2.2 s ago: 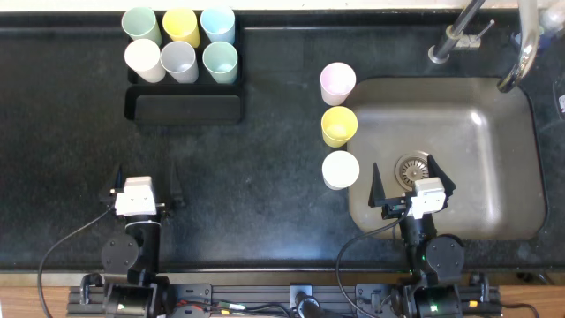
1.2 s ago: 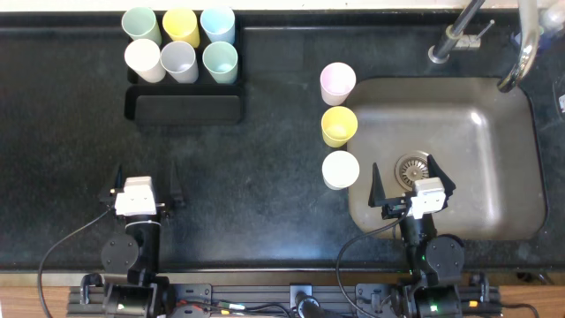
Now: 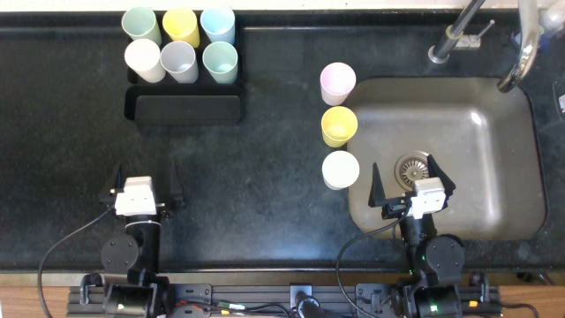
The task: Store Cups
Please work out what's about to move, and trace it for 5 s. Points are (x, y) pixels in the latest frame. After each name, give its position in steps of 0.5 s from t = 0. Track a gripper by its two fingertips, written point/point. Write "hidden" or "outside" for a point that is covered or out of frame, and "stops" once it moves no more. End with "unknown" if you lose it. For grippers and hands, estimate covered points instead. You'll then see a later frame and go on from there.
pink cup: (337, 84) (337, 84) (337, 84) (337, 84) (337, 84) (337, 84) (337, 84) (337, 84) (337, 81) (325, 69) (189, 42)
left gripper: (120, 164)/(173, 160) (120, 164)/(173, 160) (120, 164)/(173, 160) (118, 140)/(175, 136) (159, 72)/(223, 74) (240, 69)/(297, 70) (290, 79)/(338, 79) (305, 83)/(336, 82) (318, 82)/(327, 82) (307, 69)/(311, 69) (167, 47)/(172, 46)

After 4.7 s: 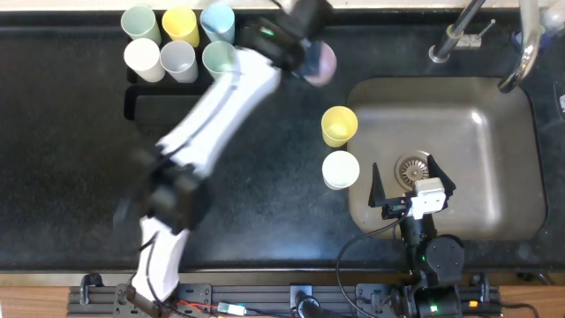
pink cup: (317, 63) (104, 28) (123, 81) (131, 84) (135, 90) (136, 94) (137, 96) (137, 96) (137, 96) (137, 96) hidden
yellow cup: (339, 126) (339, 126) (339, 126) (339, 126) (339, 126) (339, 126) (339, 126) (339, 126) (339, 126) (333, 123) (282, 113)
left gripper: (298, 62)/(302, 62) (80, 37)/(85, 36) (106, 87)/(110, 85) (112, 89)/(117, 87) (114, 93)/(123, 90) (101, 92)/(132, 86) (145, 89)/(196, 84) (264, 107)/(318, 109) (296, 120)/(336, 124) (311, 120)/(322, 121) (264, 111)/(268, 111)

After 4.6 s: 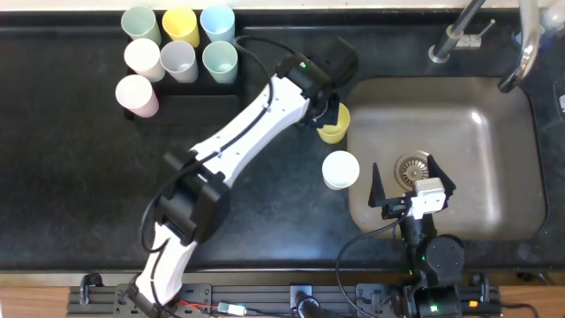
yellow cup: (332, 123) (269, 111) (207, 99) (171, 93) (173, 95) (176, 96) stops
left gripper: (314, 119)/(319, 120) (251, 108)/(255, 109) (187, 98)/(192, 98) (148, 92)/(158, 93) (146, 94)/(167, 97) (144, 96)/(177, 100) (120, 79)/(172, 84) (97, 70)/(164, 75) (135, 140)/(190, 148) (147, 158)/(199, 167) (150, 160)/(200, 169)

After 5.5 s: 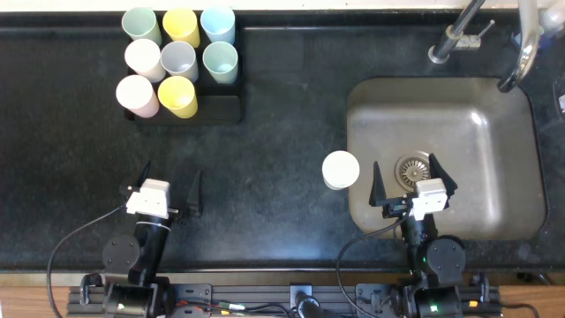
white cup: (341, 170) (341, 170) (341, 170) (341, 170) (341, 170) (334, 161) (294, 118) (254, 76) (235, 79) (224, 90) (224, 92)
right gripper: (376, 161)/(432, 154) (393, 137)/(456, 130) (365, 154)/(420, 148) (345, 168)/(386, 164) (353, 166)/(363, 165) (346, 157)/(351, 155) (309, 117)/(314, 115) (271, 78)/(277, 76) (249, 80)/(254, 78) (234, 90)/(238, 88) (234, 92)/(238, 89)

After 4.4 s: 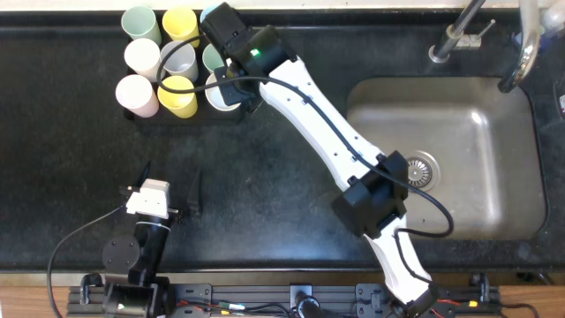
right gripper: (234, 90)/(238, 87) (234, 91)/(238, 89) (234, 93)/(238, 90) (229, 99)/(245, 89) (320, 62)/(373, 56) (395, 72)/(467, 67) (409, 146)/(477, 140) (402, 161)/(465, 160) (389, 156)/(447, 156) stops

